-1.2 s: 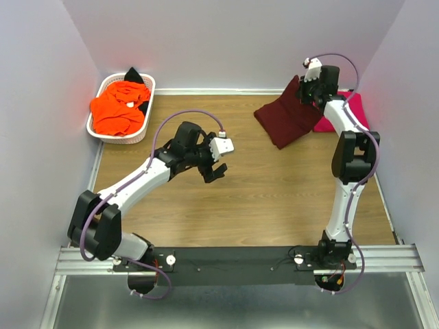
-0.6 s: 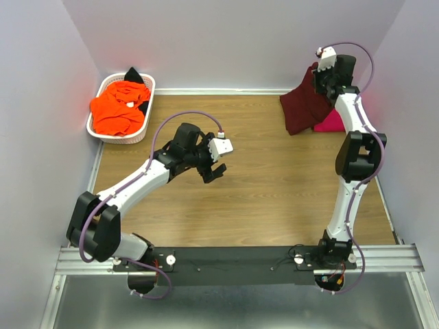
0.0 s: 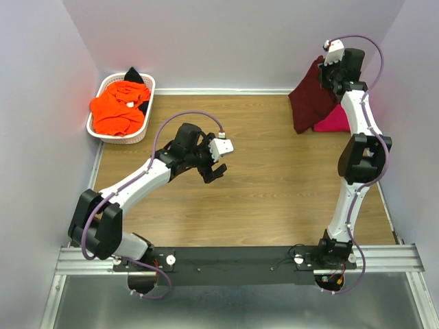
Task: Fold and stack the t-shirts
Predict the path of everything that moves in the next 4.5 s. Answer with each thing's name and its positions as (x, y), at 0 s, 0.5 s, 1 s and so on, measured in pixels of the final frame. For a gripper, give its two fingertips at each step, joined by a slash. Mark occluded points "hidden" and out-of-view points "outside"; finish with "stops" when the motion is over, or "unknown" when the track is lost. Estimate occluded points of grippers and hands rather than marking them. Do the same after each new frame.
maroon folded t-shirt: (312, 98) (315, 95) (318, 93) (323, 92) (328, 95) (332, 99) (335, 103) (338, 111) stops
robot's left gripper: (216, 154)/(223, 174) (216, 155)/(223, 175) (216, 155)/(223, 175) (216, 156)/(223, 176) (217, 156)/(224, 175) (217, 155)/(224, 174) (217, 156)/(224, 175) (217, 156)/(224, 175) (210, 145)/(221, 163) (183, 122)/(199, 136)
robot's right gripper: (318, 76)/(318, 76) (319, 73)/(319, 73) (322, 69)/(322, 69) (327, 69)/(327, 69) (335, 73)/(335, 73) (341, 77)/(341, 77) (342, 82)/(342, 82) (339, 88)/(357, 81) (340, 78)/(361, 71) (296, 99)/(314, 94)

